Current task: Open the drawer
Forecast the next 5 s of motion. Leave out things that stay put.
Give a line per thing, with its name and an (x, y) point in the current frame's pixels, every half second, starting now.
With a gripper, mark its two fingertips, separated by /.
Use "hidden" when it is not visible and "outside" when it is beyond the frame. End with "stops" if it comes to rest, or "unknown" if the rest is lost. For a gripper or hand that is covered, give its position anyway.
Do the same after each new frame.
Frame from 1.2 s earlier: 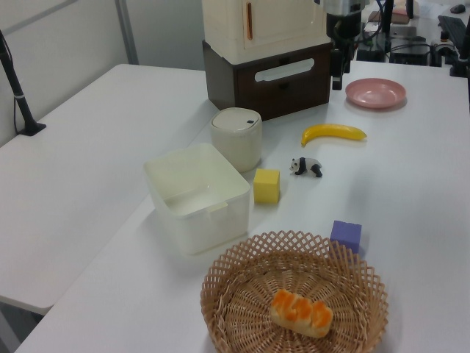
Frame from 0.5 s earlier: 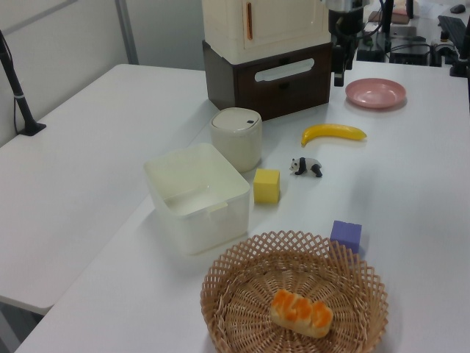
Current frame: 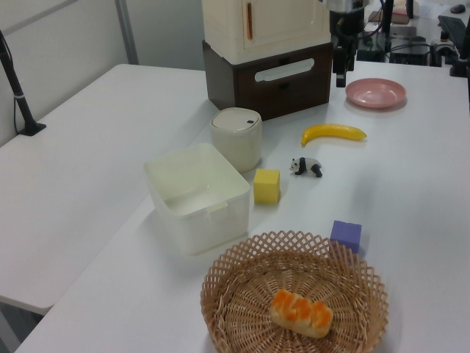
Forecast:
gripper: (349, 71)/(341, 86) (350, 80)/(346, 87) (348, 85)/(348, 85) (337, 81)/(336, 81) (317, 85)/(317, 85) (298, 80)/(298, 80) (294, 61)/(292, 61) (290, 67)/(289, 68) (288, 69)/(287, 69) (289, 71)/(289, 71) (296, 76)/(296, 77)

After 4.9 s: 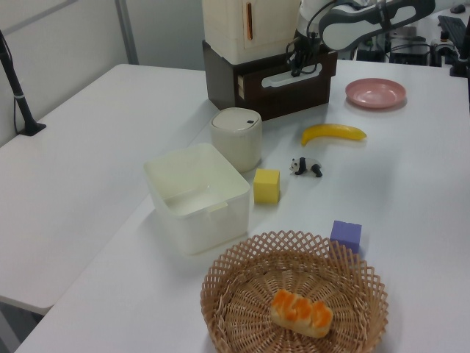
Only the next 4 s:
brown drawer with white handle: (287, 74) (289, 76) (292, 78) (293, 79) (292, 79) (290, 79) stops
gripper: (296, 76)/(295, 76) (300, 79)/(299, 80) (306, 87)/(306, 88) (307, 84)/(305, 86) (307, 82)/(303, 84) (304, 82)/(301, 84) (303, 88)/(303, 89) (304, 86)/(303, 86) (309, 86)/(308, 86)

